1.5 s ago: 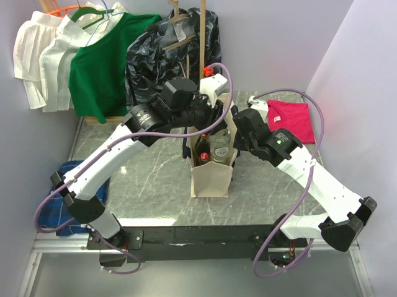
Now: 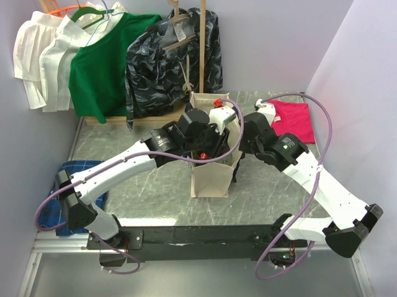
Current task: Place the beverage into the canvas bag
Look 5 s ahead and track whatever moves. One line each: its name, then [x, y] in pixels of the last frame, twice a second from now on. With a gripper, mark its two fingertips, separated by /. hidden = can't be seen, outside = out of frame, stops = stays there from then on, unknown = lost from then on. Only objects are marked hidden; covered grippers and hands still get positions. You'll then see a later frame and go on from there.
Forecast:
robot's left gripper: [225, 144]/[229, 149] [224, 145]/[229, 149] [222, 150]/[227, 154] [223, 152]/[228, 156] [223, 152]/[228, 156] [223, 153]/[228, 157] [223, 154]/[228, 158] [223, 154]/[228, 158] [222, 152]/[228, 157] [220, 149]/[227, 155] [219, 149]/[227, 155]
robot's right gripper: [245, 142]/[245, 142] [245, 142]/[245, 142] [243, 142]/[243, 142] [242, 140]/[244, 140] [242, 128]/[254, 131] stops

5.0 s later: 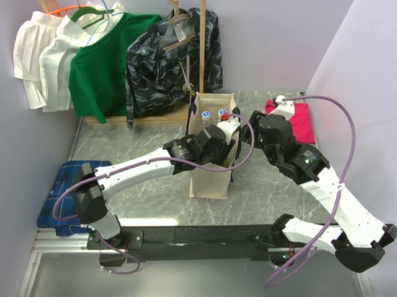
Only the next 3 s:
robot's left gripper: [219, 149]/[227, 155] [219, 148]/[228, 155] [216, 134]/[228, 143] [196, 118]/[218, 131] [160, 114]/[184, 122] [154, 125]/[177, 132] [148, 132]/[170, 136]
robot's right gripper: [243, 127]/[257, 131] [245, 127]/[259, 131] [248, 126]/[263, 131] [247, 126]/[262, 131] [247, 130]/[262, 134] [259, 138]/[276, 142] [260, 140]/[277, 145]

